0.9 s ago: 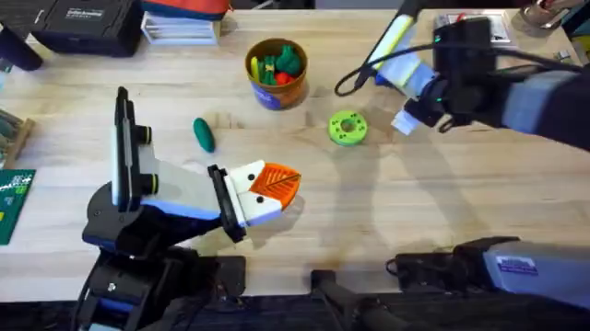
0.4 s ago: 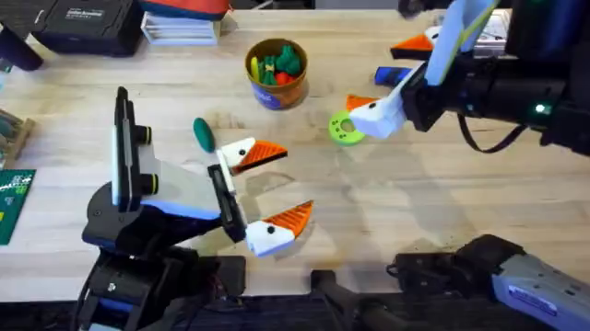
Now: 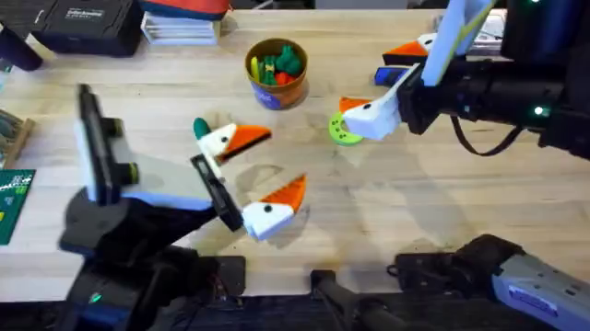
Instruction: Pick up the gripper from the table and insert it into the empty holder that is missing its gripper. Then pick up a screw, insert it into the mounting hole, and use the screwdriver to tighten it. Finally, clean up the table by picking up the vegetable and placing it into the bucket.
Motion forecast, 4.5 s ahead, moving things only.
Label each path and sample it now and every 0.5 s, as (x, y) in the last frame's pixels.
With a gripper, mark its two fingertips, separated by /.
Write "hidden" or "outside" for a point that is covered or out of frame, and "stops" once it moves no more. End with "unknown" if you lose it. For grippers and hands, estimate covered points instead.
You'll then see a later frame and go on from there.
green toy cucumber: (204, 135) (204, 135) (204, 135) (204, 135) (204, 135) (204, 134) (204, 128) (206, 98) (238, 72) (261, 63)
left gripper: (271, 132)/(305, 174) (196, 108)/(253, 114) (181, 116)/(240, 109) (175, 126)/(232, 110) (176, 138)/(230, 119) (186, 138)/(229, 123) (192, 131)/(219, 121) (197, 100)/(215, 93) (228, 72)/(246, 63) (251, 60)/(269, 51)

